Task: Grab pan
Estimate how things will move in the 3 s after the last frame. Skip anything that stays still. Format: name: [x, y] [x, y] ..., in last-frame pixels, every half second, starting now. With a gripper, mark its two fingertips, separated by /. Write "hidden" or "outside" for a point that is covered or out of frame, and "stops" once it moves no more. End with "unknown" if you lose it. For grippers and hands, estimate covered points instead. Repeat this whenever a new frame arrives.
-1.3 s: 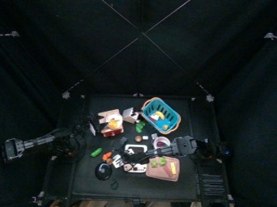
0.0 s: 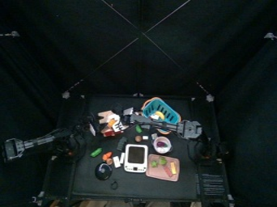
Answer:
small pan with orange toy food: [112, 121] [112, 121] [112, 121] [112, 122] [112, 123] [115, 128] [117, 130]
right gripper: [114, 131]/[112, 126] [113, 126]/[111, 122] [112, 122]/[109, 119] [112, 120]/[109, 118] [114, 122]/[112, 119] [115, 123]/[113, 121] [115, 124]/[114, 122]

